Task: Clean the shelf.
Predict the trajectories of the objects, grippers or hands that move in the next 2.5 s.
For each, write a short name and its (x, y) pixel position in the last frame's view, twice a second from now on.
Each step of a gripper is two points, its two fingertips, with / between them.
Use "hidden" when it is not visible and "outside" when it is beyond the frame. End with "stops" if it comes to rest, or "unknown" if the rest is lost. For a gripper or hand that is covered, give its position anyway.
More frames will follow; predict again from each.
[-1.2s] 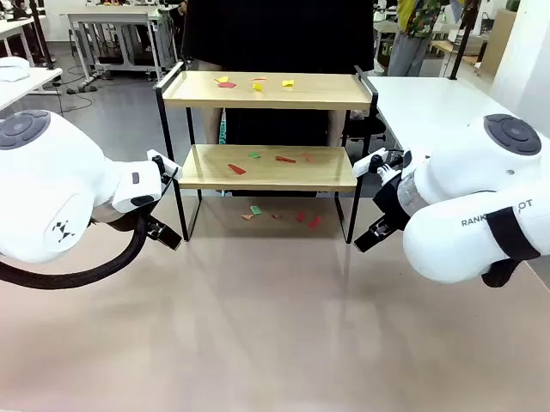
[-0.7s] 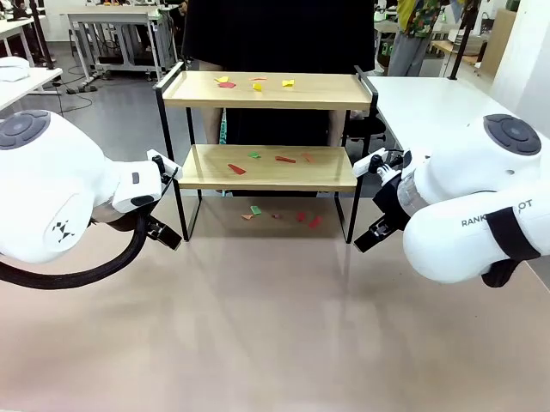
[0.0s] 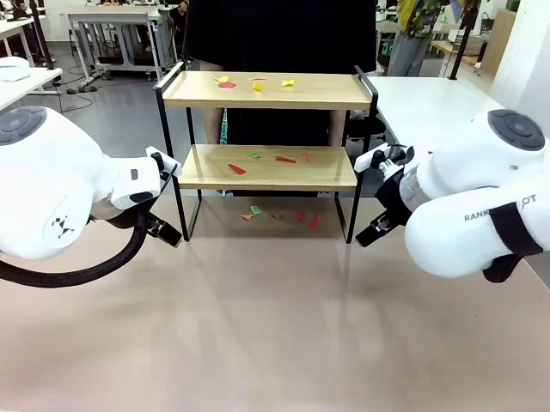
left gripper: (178, 244)/(171, 229) (141, 213)/(136, 197) (82, 212)/(86, 189) (76, 210)/(81, 188) (62, 186)/(67, 166) (49, 168)/(57, 150)
right gripper: (359, 243)/(370, 229) (401, 194)/(417, 179) (462, 189)/(480, 171) (465, 187)/(484, 170) (482, 168)/(496, 152) (499, 160)/(509, 145)

